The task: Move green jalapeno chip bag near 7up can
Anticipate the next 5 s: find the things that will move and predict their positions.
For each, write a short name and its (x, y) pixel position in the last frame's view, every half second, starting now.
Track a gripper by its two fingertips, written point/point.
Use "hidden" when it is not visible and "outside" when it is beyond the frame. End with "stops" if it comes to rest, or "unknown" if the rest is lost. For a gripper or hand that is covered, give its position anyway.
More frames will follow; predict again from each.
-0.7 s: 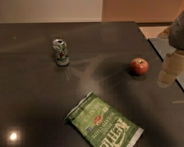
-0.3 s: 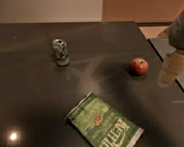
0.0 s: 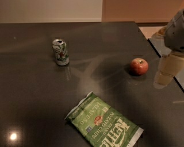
green jalapeno chip bag: (103, 125) (103, 125) (103, 125) (103, 125) (103, 125) (103, 125) (101, 125) (99, 120) (97, 111) (94, 97) (89, 83)
robot gripper: (152, 37)/(158, 87) (134, 43)/(146, 94) (112, 54)/(131, 106) (102, 64)/(125, 115) (95, 76)/(120, 125) (91, 88)/(117, 133) (93, 99)/(112, 129) (97, 103)/(104, 113) (97, 98)/(100, 101) (96, 85)/(98, 89) (91, 73)/(93, 76)

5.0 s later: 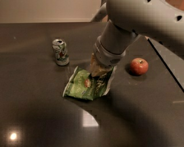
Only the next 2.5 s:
green jalapeno chip bag: (89, 83) (85, 74) (83, 69) (83, 68) (84, 73) (85, 77)
robot gripper: (91, 73)/(93, 76) (87, 65)/(89, 68) (85, 60)/(87, 63) (83, 55)/(87, 63) (81, 48)/(89, 69) (80, 43)/(91, 72)

